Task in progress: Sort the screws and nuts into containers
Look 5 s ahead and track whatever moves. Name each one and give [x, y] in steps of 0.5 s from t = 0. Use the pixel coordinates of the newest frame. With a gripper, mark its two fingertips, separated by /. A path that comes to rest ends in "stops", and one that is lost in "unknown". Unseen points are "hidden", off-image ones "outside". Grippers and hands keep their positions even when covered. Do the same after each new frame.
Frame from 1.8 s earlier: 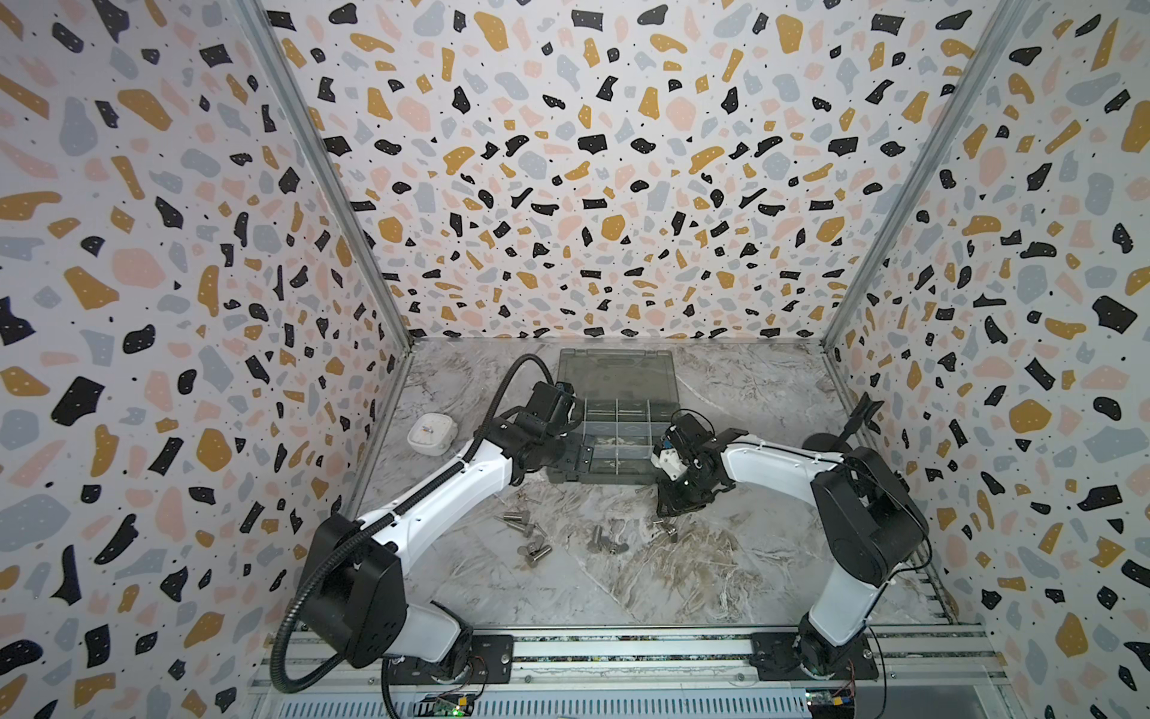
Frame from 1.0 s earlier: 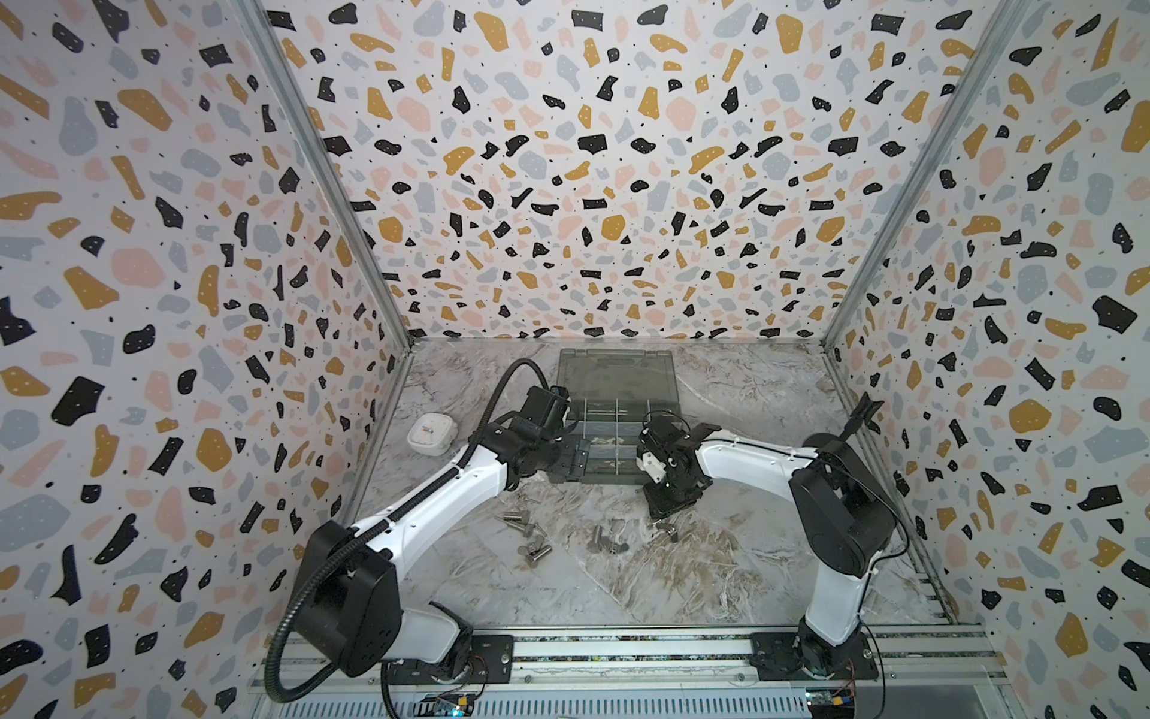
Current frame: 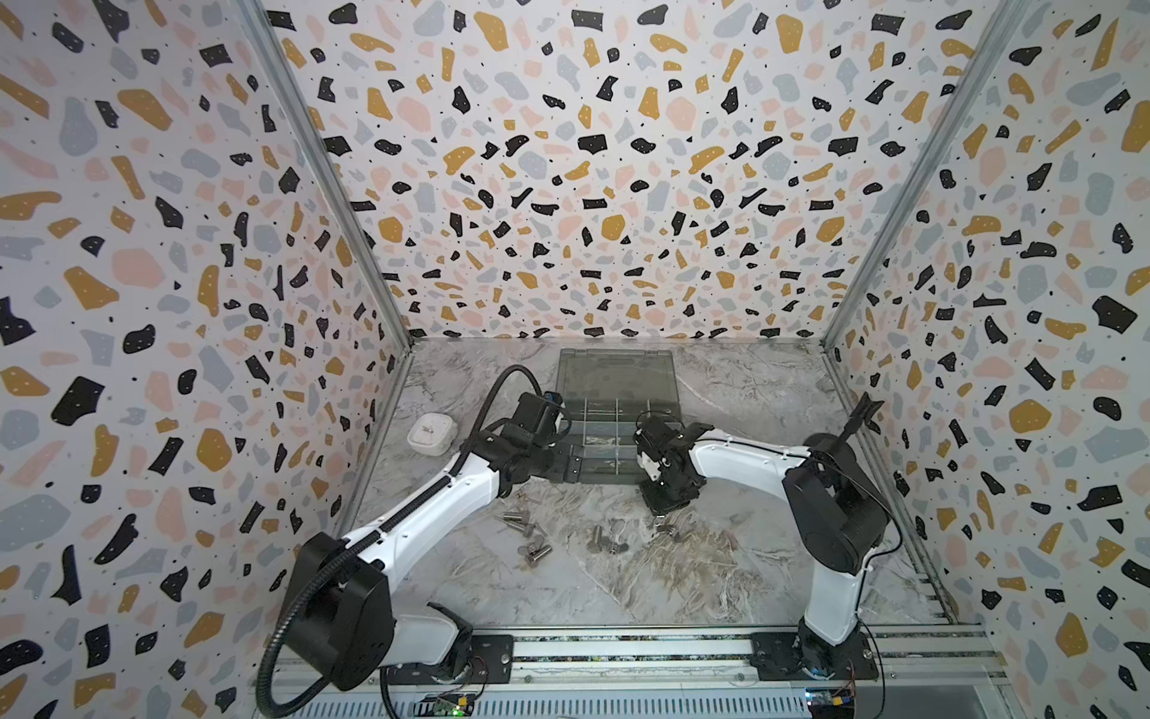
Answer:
small metal nut: [667, 525] [667, 519] [672, 512] [676, 487] [662, 456] [643, 435] stops
left gripper: [566, 482]/[573, 457] [566, 482]/[573, 457] [568, 480]/[575, 455] [570, 476]/[577, 451] [567, 467]/[574, 443] [560, 458]/[566, 435] [557, 458]/[562, 433] [558, 458]/[563, 433] [575, 481]/[584, 454] [598, 516]/[611, 487] [597, 515]/[609, 486]
right gripper: [656, 518]/[674, 518] [661, 518]/[672, 516] [667, 510]/[677, 509] [670, 485]/[681, 484] [657, 454]/[667, 454] [637, 433]/[648, 433] [631, 437]/[644, 437] [637, 436]/[657, 437] [659, 484]/[677, 488] [663, 529]/[681, 538] [661, 535]/[677, 543]

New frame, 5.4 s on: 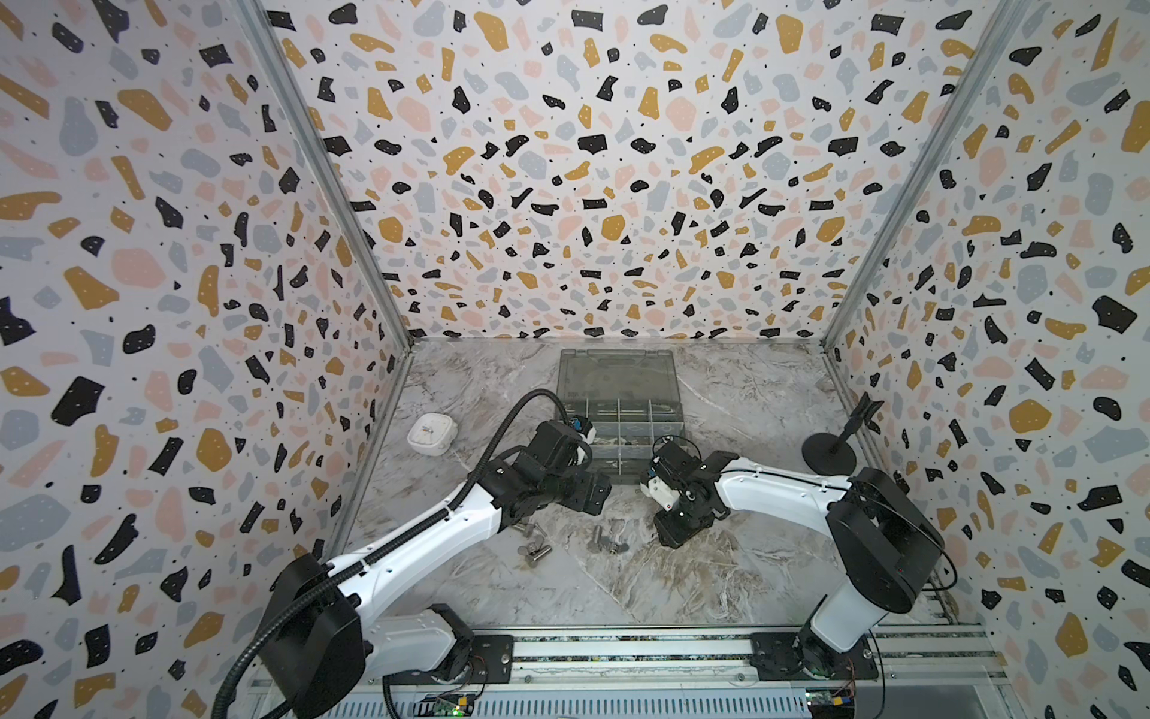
small metal nut: hidden hidden [655, 501] [641, 449] [638, 437] [634, 434] hidden [632, 433] stops
left gripper: [597, 514]/[607, 485] [596, 513]/[606, 484] [594, 512]/[605, 483] [585, 500]/[594, 471] [580, 481]/[589, 452] [574, 490]/[582, 460] [566, 508]/[573, 476] [562, 533]/[571, 499] [559, 550]/[569, 514] [558, 559]/[571, 522] [559, 565]/[576, 529]
right gripper: [659, 539]/[674, 546] [655, 520]/[667, 526] [649, 498]/[660, 503] [636, 445]/[647, 449] [634, 433]/[645, 439] [633, 432]/[646, 440] [627, 482]/[645, 492] [616, 532]/[637, 543] [608, 547]/[628, 558] stops

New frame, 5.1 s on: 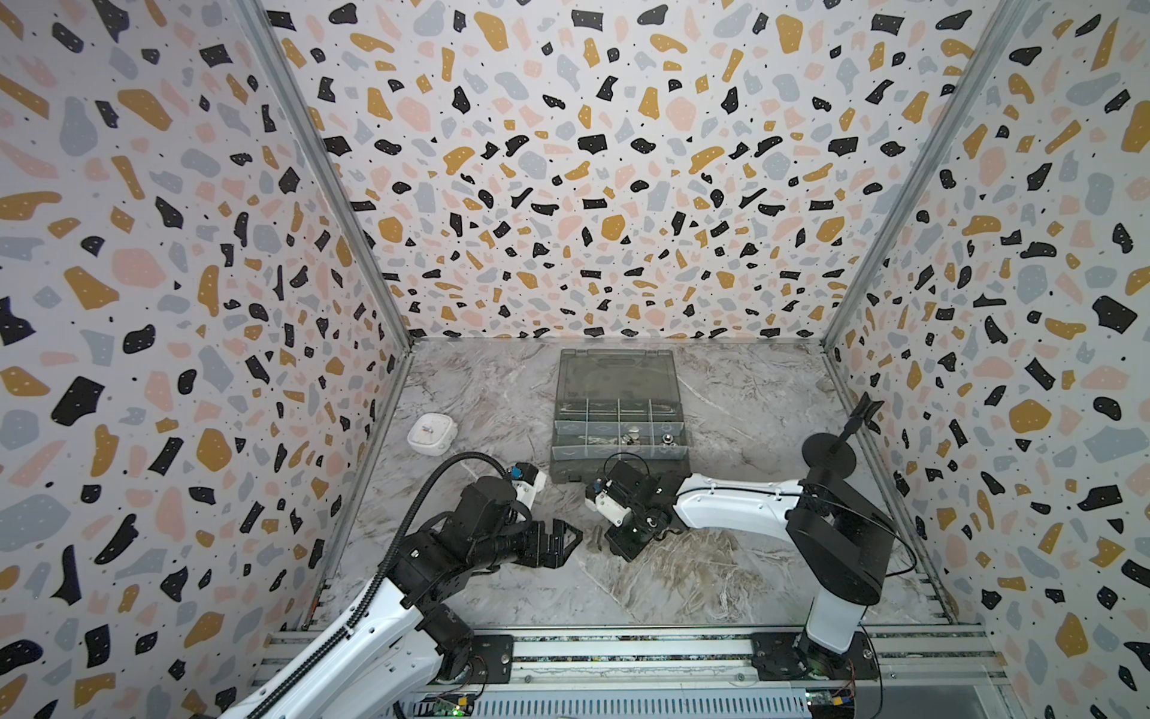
dark metal nut: hidden hidden [639, 476] [642, 437] [631, 439] stops
left gripper: [559, 566]/[577, 530] [570, 547]/[581, 512] [587, 518]/[594, 485] [605, 486]/[613, 457] [600, 480]/[609, 451] [590, 490]/[598, 460] [583, 507]/[590, 477] [579, 516]/[587, 486] [579, 512]/[586, 482] [574, 524]/[581, 493] [576, 536]/[589, 515]
right gripper: [611, 548]/[627, 559] [622, 518]/[636, 526] [634, 472]/[646, 478] [638, 432]/[649, 438] [631, 431]/[643, 439] [634, 440]/[647, 452] [643, 465]/[657, 480] [654, 498]/[665, 512] [640, 489]/[652, 506] [632, 492]/[643, 512] [651, 495]/[663, 518]

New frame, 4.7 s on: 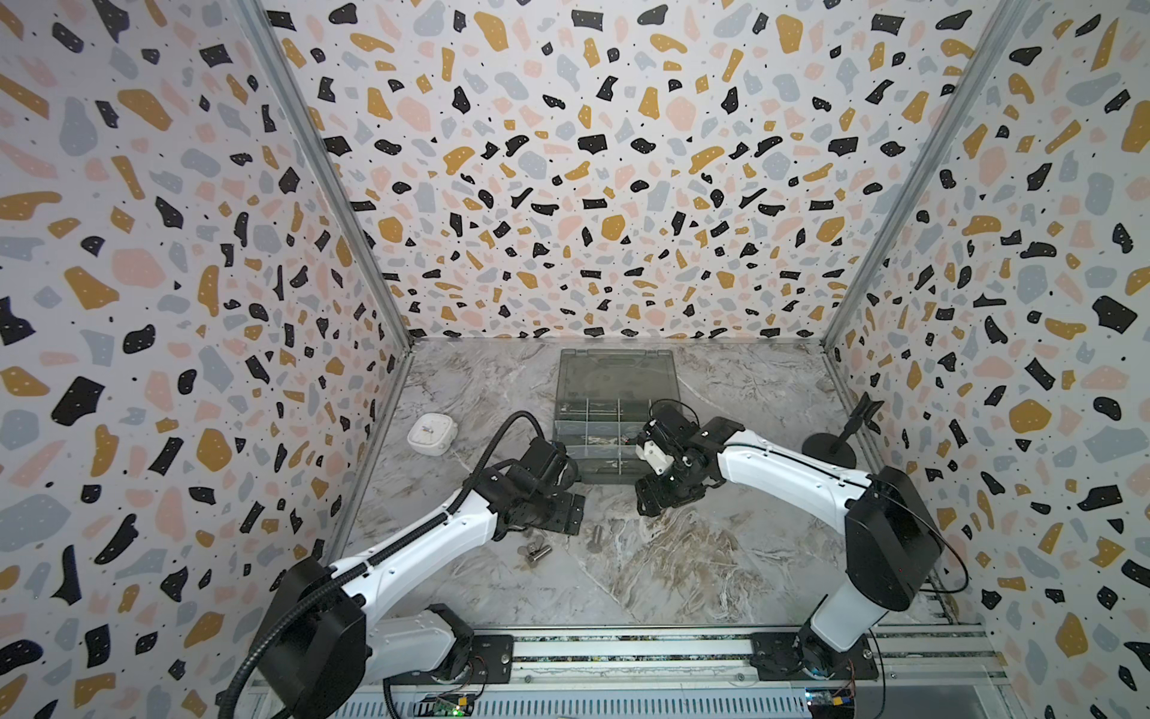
metal screw: [597, 536] hidden hidden hidden hidden hidden hidden [570, 433] stops
left gripper: [575, 534]/[582, 503] [577, 537]/[594, 522] [578, 540]/[605, 541] [584, 538]/[605, 541] [591, 532]/[604, 536] [579, 464]/[591, 465] [562, 431]/[575, 431] [562, 431]/[574, 431] [556, 432]/[580, 434] [531, 457]/[562, 457] [505, 518]/[538, 511]
right gripper: [636, 494]/[647, 516] [661, 496]/[673, 520] [687, 498]/[699, 524] [692, 496]/[705, 523] [692, 493]/[706, 519] [680, 466]/[692, 492] [663, 446]/[673, 470] [655, 437]/[663, 462] [655, 439]/[663, 464] [652, 455]/[662, 480] [648, 478]/[659, 503]

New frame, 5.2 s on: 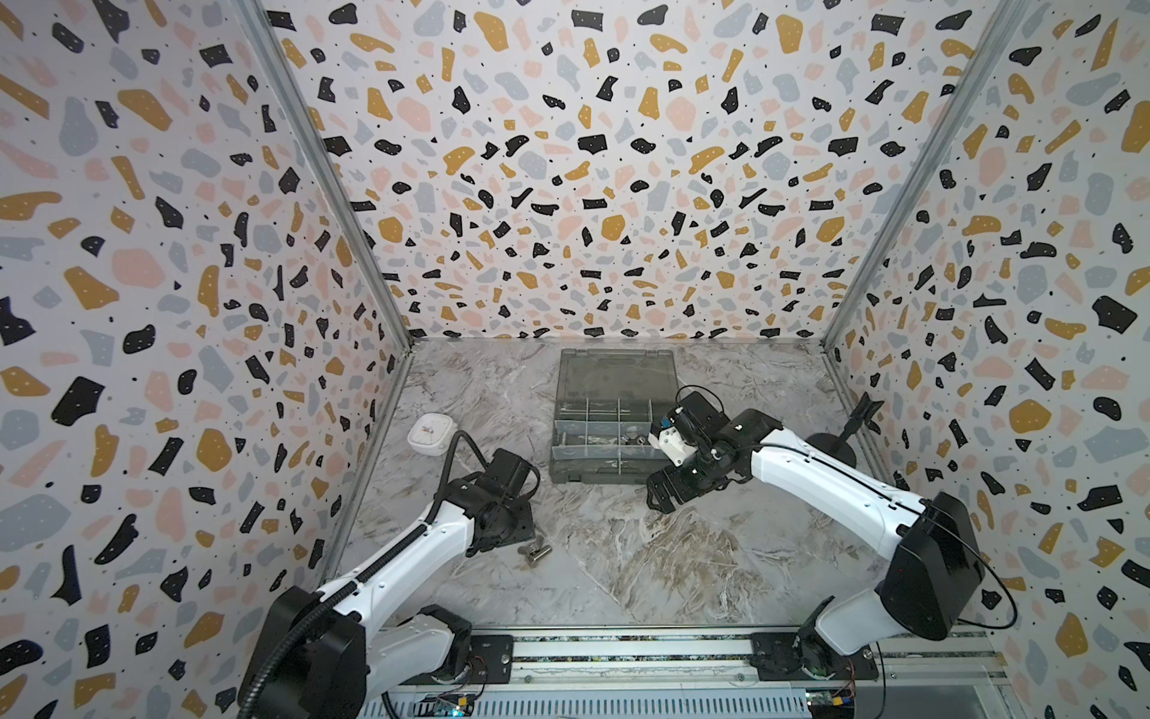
metal screw: hidden hidden hidden hidden [519, 527] [517, 528] [516, 515] [517, 493] [544, 439] [559, 433] [570, 435]
left gripper: [496, 548]/[532, 537] [496, 546]/[532, 532] [496, 544]/[531, 530] [496, 541]/[529, 529] [502, 531]/[528, 522] [507, 530]/[525, 524] [510, 518]/[524, 513] [512, 494]/[525, 491] [539, 440]/[552, 437] [553, 433]/[566, 430] [552, 431]/[580, 426]
right gripper: [647, 487]/[659, 512] [653, 481]/[666, 506] [658, 476]/[671, 502] [659, 476]/[672, 502] [662, 478]/[674, 504] [663, 478]/[676, 504] [663, 478]/[676, 503] [663, 478]/[676, 503] [667, 462]/[679, 487] [631, 424]/[641, 448] [627, 428]/[638, 451]

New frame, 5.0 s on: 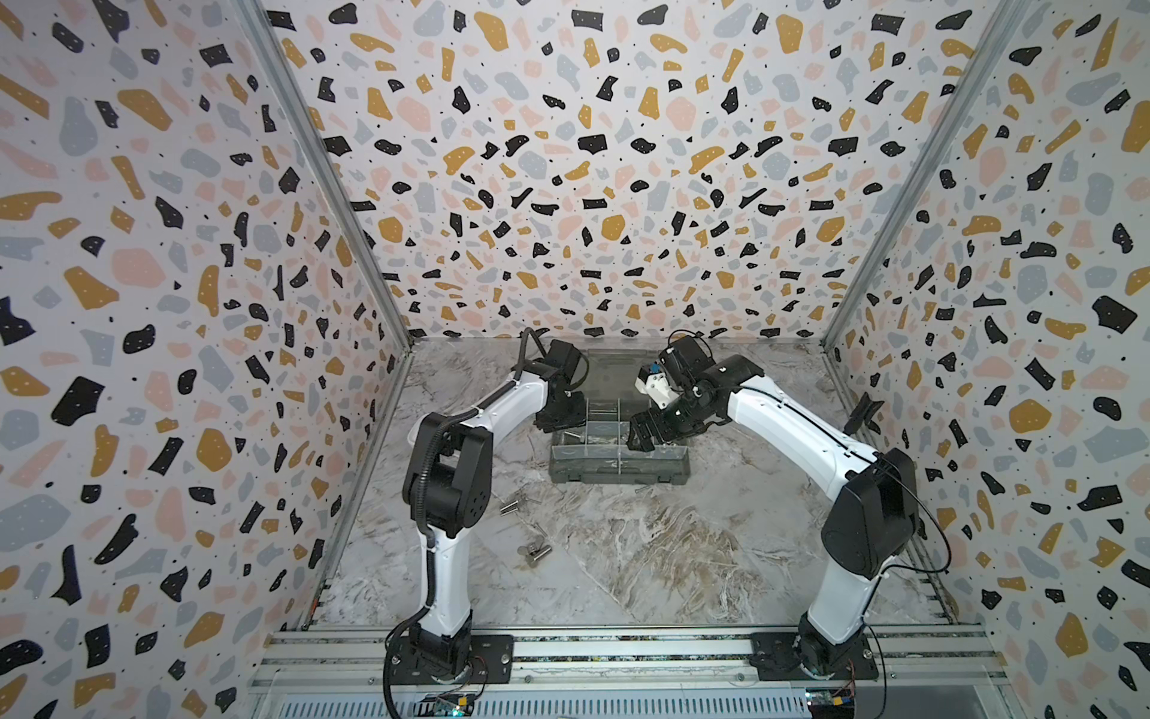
metal screw: [510, 505] [510, 505] hidden hidden hidden hidden [510, 509] [514, 496] [525, 472] [544, 454] [562, 435]
left gripper: [552, 431]/[580, 426] [523, 453]/[553, 449] [496, 516]/[528, 510] [497, 517]/[529, 513] [497, 517]/[530, 515] [499, 516]/[527, 514] [502, 511]/[521, 510] [507, 498]/[523, 496] [518, 474]/[534, 472] [536, 454]/[553, 454] [555, 435]/[571, 435]
right gripper: [627, 428]/[638, 451] [632, 439]/[641, 464] [629, 467]/[641, 493] [633, 467]/[645, 493] [636, 467]/[649, 493] [636, 466]/[648, 491] [630, 461]/[643, 486] [625, 457]/[638, 482] [629, 454]/[642, 479] [639, 453]/[652, 478] [649, 451]/[661, 476]

